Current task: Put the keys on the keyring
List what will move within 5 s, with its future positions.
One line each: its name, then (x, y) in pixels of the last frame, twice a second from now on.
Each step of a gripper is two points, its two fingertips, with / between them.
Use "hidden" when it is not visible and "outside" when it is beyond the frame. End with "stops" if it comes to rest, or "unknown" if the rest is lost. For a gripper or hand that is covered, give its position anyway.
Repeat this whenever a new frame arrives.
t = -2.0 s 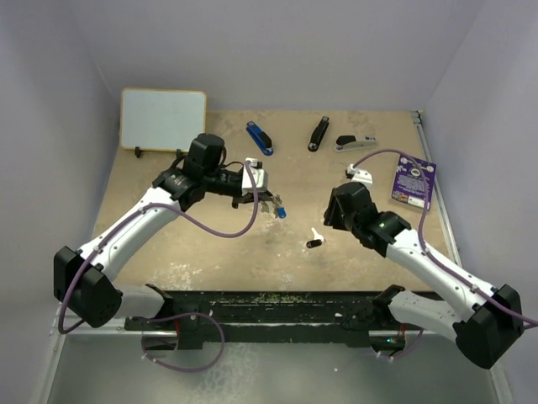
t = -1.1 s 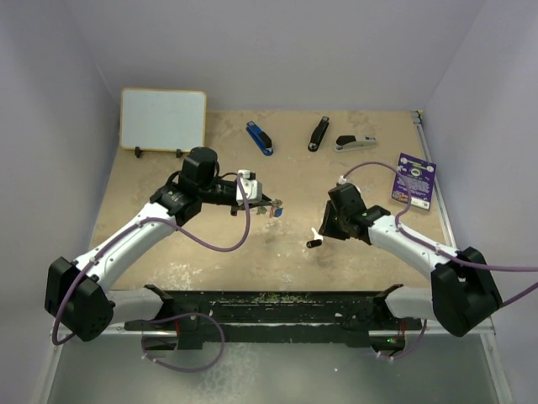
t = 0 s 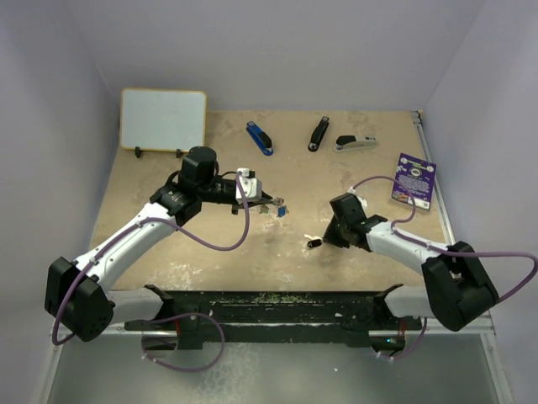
key with black tag: (314, 242) (314, 242) (314, 242) (314, 242) (314, 242) (323, 232) (310, 216) (287, 211) (280, 216) stops
robot's right gripper: (326, 239)/(326, 239) (332, 231)/(333, 232) (323, 234)/(331, 237) (321, 237)/(327, 239) (323, 237)/(323, 237) (327, 226)/(327, 226) (320, 209)/(320, 209) (291, 205)/(291, 205) (281, 209)/(281, 209) (281, 206)/(281, 206) (284, 202)/(284, 202)

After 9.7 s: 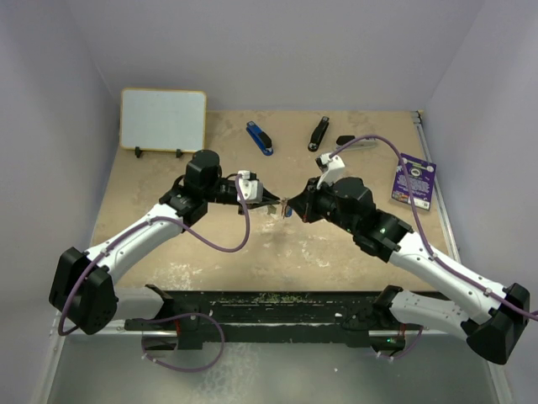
keyring with colored tagged keys: (276, 206) (276, 204) (278, 202) (280, 201) (283, 203) (285, 206) (286, 209) (286, 208) (286, 207) stops
robot's right gripper: (290, 200)/(290, 200) (290, 200)/(290, 200) (290, 200)/(290, 200) (288, 200)/(288, 200) (299, 202)/(303, 201) (295, 197)/(302, 192) (294, 193)/(300, 187) (288, 192)/(294, 186) (289, 190)/(291, 188) (289, 189)/(291, 186) (302, 190)/(307, 185)

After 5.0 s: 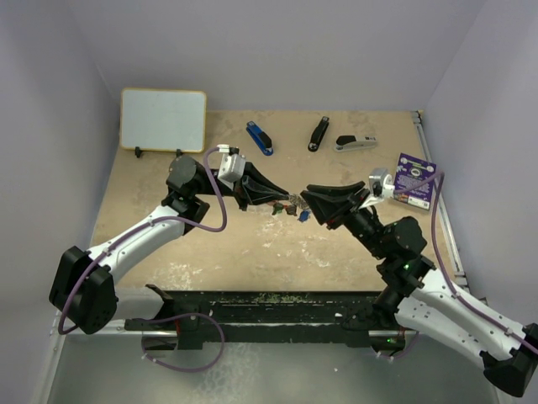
key with black tag: (291, 209) (289, 206) (291, 199) (293, 198) (293, 196) (292, 195) (293, 194) (294, 192) stops
robot's left gripper: (289, 194)/(289, 194) (289, 191)/(289, 191) (290, 182)/(290, 182) (289, 179)/(289, 179) (290, 176)/(290, 177) (289, 175)/(289, 175) (289, 175)/(289, 175) (289, 176)/(289, 176) (290, 176)/(290, 176) (291, 176)/(291, 177) (291, 177)/(291, 180)
robot's right gripper: (302, 190)/(307, 185) (296, 190)/(301, 185) (301, 185)/(306, 178) (294, 182)/(299, 176) (292, 179)/(297, 172) (292, 176)/(294, 174) (294, 174)/(294, 174) (292, 171)/(292, 171) (295, 170)/(295, 170) (299, 172)/(299, 172) (300, 166)/(300, 166)

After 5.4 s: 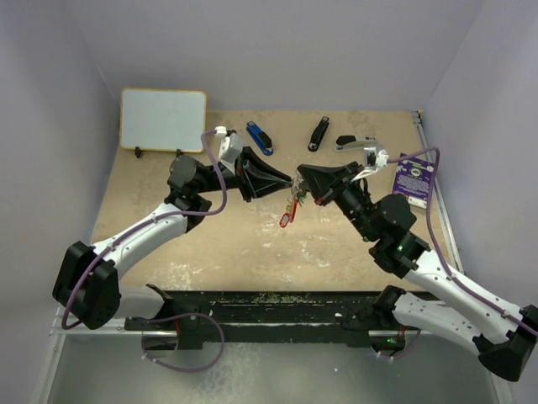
keyring with colored tagged keys: (293, 199) (297, 198) (291, 198) (283, 196) (285, 194) (283, 194) (283, 195) (283, 196) (283, 197) stops
robot's left gripper: (291, 177)/(291, 181) (294, 159)/(293, 189) (290, 157)/(297, 182) (292, 159)/(298, 183) (293, 159)/(300, 182) (294, 163)/(298, 179) (296, 169)/(297, 177) (297, 173)/(297, 174) (297, 176)/(297, 177) stops
robot's right gripper: (301, 164)/(301, 164) (301, 165)/(301, 165) (298, 163)/(298, 163) (294, 161)/(294, 161) (289, 162)/(289, 162) (289, 162)/(289, 162) (291, 161)/(291, 161) (293, 160)/(293, 160) (295, 162)/(297, 162) (291, 163)/(295, 163) (288, 164)/(291, 164)

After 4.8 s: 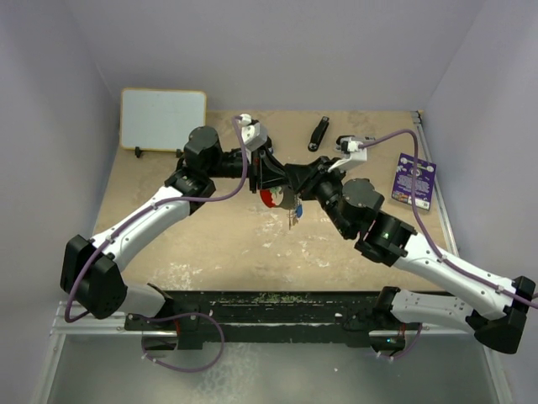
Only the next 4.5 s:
keyring with colored tagged keys: (282, 199) (281, 201) (283, 194) (288, 194) (290, 198) (289, 200) (290, 201) (290, 203) (294, 208) (295, 209)
key with black tag: hidden hidden hidden (300, 193) (295, 194) (287, 197) (287, 198) (287, 198) (288, 197) (286, 193)
robot's left gripper: (296, 178)/(296, 179) (296, 178)/(296, 180) (290, 176)/(291, 181) (290, 175)/(290, 182) (284, 169)/(285, 176) (285, 179)/(285, 187) (287, 182)/(287, 189) (291, 184)/(291, 191) stops
robot's right gripper: (287, 165)/(292, 165) (290, 164)/(290, 164) (293, 171)/(293, 171) (308, 184)/(308, 184) (299, 189)/(299, 189) (294, 185)/(294, 185) (295, 183)/(295, 183) (292, 182)/(292, 182) (293, 180)/(293, 180) (292, 178)/(292, 178)

